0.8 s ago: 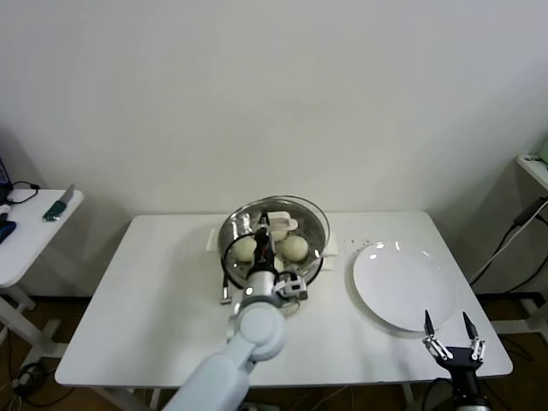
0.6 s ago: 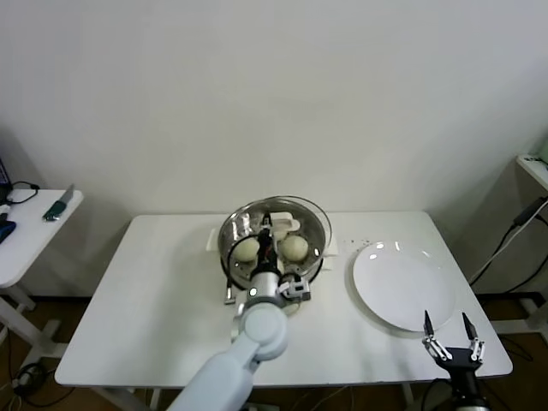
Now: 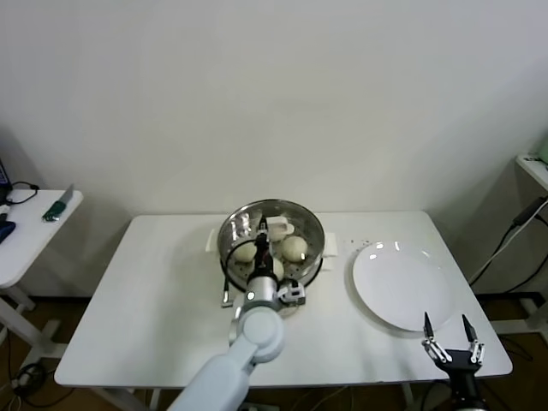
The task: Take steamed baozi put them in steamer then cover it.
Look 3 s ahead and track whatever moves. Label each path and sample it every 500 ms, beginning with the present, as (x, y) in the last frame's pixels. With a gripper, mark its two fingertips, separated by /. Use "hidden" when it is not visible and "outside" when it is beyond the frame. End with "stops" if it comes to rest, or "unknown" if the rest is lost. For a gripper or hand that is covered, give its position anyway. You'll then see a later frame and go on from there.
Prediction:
robot's left gripper: (262, 215)/(262, 218) (265, 215)/(266, 218) (264, 206)/(268, 223) (249, 201)/(261, 225) (197, 205)/(229, 225) (143, 246)/(183, 251) (144, 288)/(181, 288)
robot's right gripper: (464, 316)/(426, 313) (463, 318)/(425, 314) (460, 316)/(423, 313) (458, 316)/(421, 313) (455, 316)/(418, 312) stops

